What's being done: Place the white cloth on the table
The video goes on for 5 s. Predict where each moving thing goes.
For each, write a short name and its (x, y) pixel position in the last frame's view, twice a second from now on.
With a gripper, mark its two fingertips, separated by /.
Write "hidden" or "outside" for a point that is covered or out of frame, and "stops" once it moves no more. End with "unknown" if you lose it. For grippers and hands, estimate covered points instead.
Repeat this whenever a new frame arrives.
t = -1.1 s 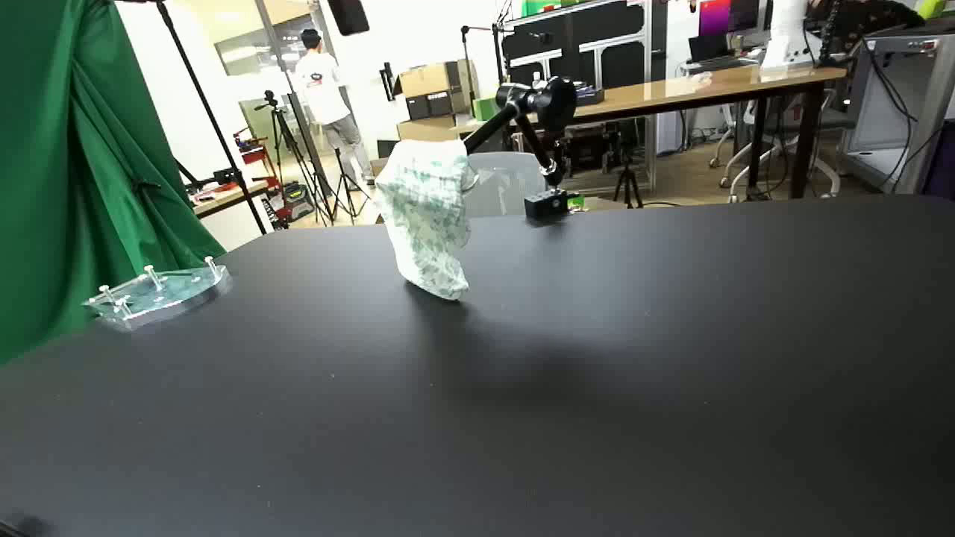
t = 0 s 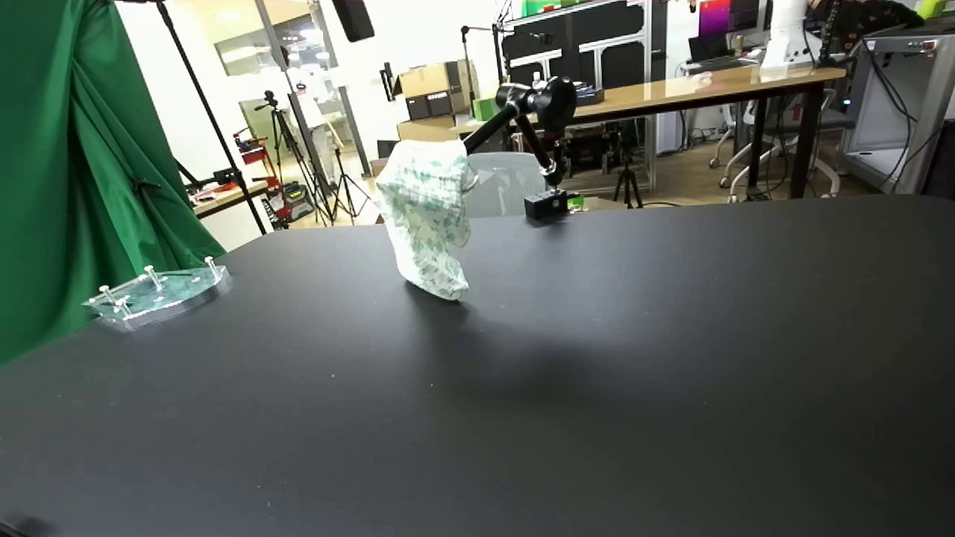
white floral cloth: (427, 216) (427, 216) (427, 216) (427, 217) (405, 227) (372, 240) (339, 253) (336, 293) (354, 309) (370, 311) (367, 322)
gripper: outside outside (370, 185)/(451, 169) (380, 189)/(432, 185) (361, 207)/(395, 206) (328, 230)/(350, 228) (295, 253)/(304, 251) (303, 284)/(310, 281) (335, 292)/(342, 289) (344, 280)/(372, 276) (312, 272)/(379, 265)

